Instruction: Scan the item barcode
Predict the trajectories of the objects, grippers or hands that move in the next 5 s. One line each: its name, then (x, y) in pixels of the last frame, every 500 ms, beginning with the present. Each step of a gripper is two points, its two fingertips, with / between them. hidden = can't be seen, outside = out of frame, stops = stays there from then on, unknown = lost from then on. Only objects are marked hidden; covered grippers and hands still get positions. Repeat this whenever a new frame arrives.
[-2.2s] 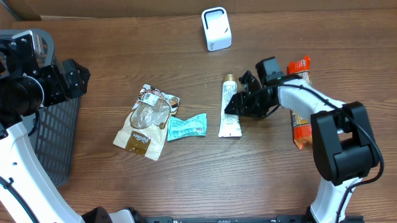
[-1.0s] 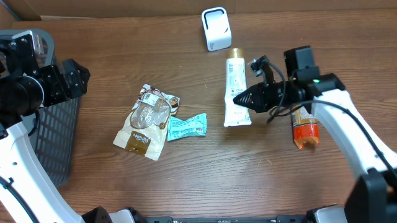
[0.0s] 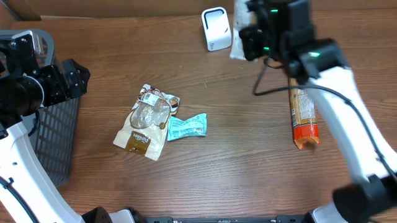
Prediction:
white tube with gold cap: (242, 26) (240, 21) (238, 17) (236, 14) (233, 17) (232, 22) (238, 36) (263, 77) (290, 104) (309, 103) (315, 103)
orange spaghetti pack: (301, 102) (301, 102) (301, 102) (301, 102) (301, 102) (301, 102) (301, 102) (302, 102) (311, 102) (326, 102) (334, 104)
right gripper: (240, 33)/(244, 34) (239, 27)/(242, 27) (238, 22)/(240, 19) (237, 18)/(239, 14) (236, 21)/(237, 18) (234, 26)/(236, 22) (239, 40)/(242, 38) (262, 82)/(265, 82) (286, 110)/(290, 111) (286, 106)/(292, 108) (252, 98)/(262, 100)

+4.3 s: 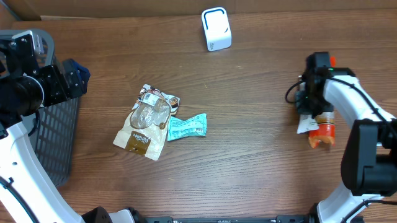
white tube with gold cap: (307, 103) (313, 103) (318, 103) stops
orange spaghetti pack: (323, 102) (330, 103) (338, 105) stops
teal wipes packet: (187, 127) (187, 127) (187, 127) (189, 129) (192, 131) (219, 125) (236, 120) (235, 119) (234, 119) (230, 122) (223, 123)
right gripper: (300, 110)/(305, 111) (266, 101)/(274, 103) (231, 93)/(244, 96) (205, 107)/(218, 109) (181, 126)/(194, 128) (195, 126)/(209, 126) (219, 116)/(236, 118) (231, 110)/(253, 113) (236, 116)/(258, 117) (231, 124)/(248, 124) (222, 124)/(234, 125)

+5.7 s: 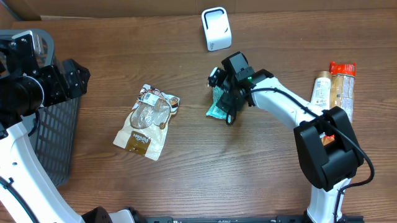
teal wipes packet: (221, 102) (222, 104) (224, 101) (218, 98) (222, 98) (227, 97) (227, 96) (227, 95) (223, 97) (219, 98) (217, 92)
right gripper: (218, 103)/(228, 109) (210, 103)/(226, 107) (208, 111)/(225, 113) (206, 101)/(219, 113) (209, 94)/(219, 110) (216, 92)/(223, 108) (226, 97)/(232, 109) (233, 100)/(238, 109) (230, 97)/(234, 103) (227, 94)/(231, 97) (227, 85)/(230, 87)

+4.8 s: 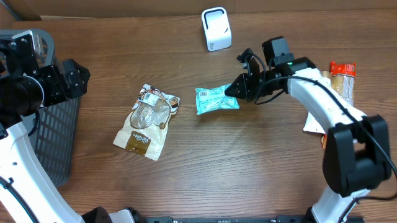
teal wipes packet: (216, 99) (222, 73) (233, 23) (227, 6) (226, 12) (224, 20) (223, 22) (226, 12) (252, 53) (297, 102) (292, 107)
right gripper: (225, 92)/(228, 94) (231, 68)/(234, 70) (236, 27)/(239, 27) (227, 10)/(229, 6) (225, 15)/(227, 11) (223, 22)/(226, 18) (222, 23)/(225, 20) (226, 12)/(229, 10) (261, 56)/(263, 58) (305, 95)/(307, 98) (293, 83)/(303, 88)

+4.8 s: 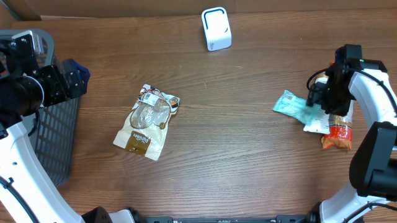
beige and brown snack pouch: (146, 123) (146, 123) (146, 123) (146, 123) (145, 123) (171, 118) (176, 118) (176, 117) (188, 106) (203, 100) (222, 100)
right gripper: (308, 99)/(316, 105) (270, 58)/(285, 62) (190, 89)/(205, 92) (164, 107)/(176, 109) (160, 118)/(166, 119) (186, 110)/(189, 111) (184, 112)/(187, 113) (178, 114)/(181, 115) (191, 102)/(194, 104) (207, 97)/(210, 99) (226, 101)/(229, 103)

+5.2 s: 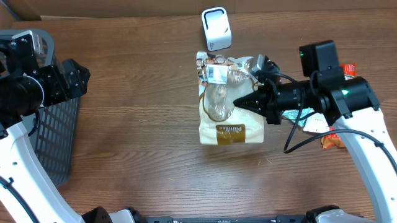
beige and brown snack pouch: (230, 100) (244, 55) (249, 38) hidden (242, 18) (233, 20) (231, 21) (231, 21) (229, 19) (226, 54) (264, 92)
right gripper: (234, 102)/(237, 104) (246, 64)/(249, 65) (243, 55)/(246, 55) (251, 7)/(255, 7) (240, 18)/(243, 15) (233, 22)/(235, 20) (232, 24)/(234, 22) (232, 25)/(234, 22) (231, 23)/(233, 20) (231, 64)/(234, 62) (267, 90)/(269, 92)

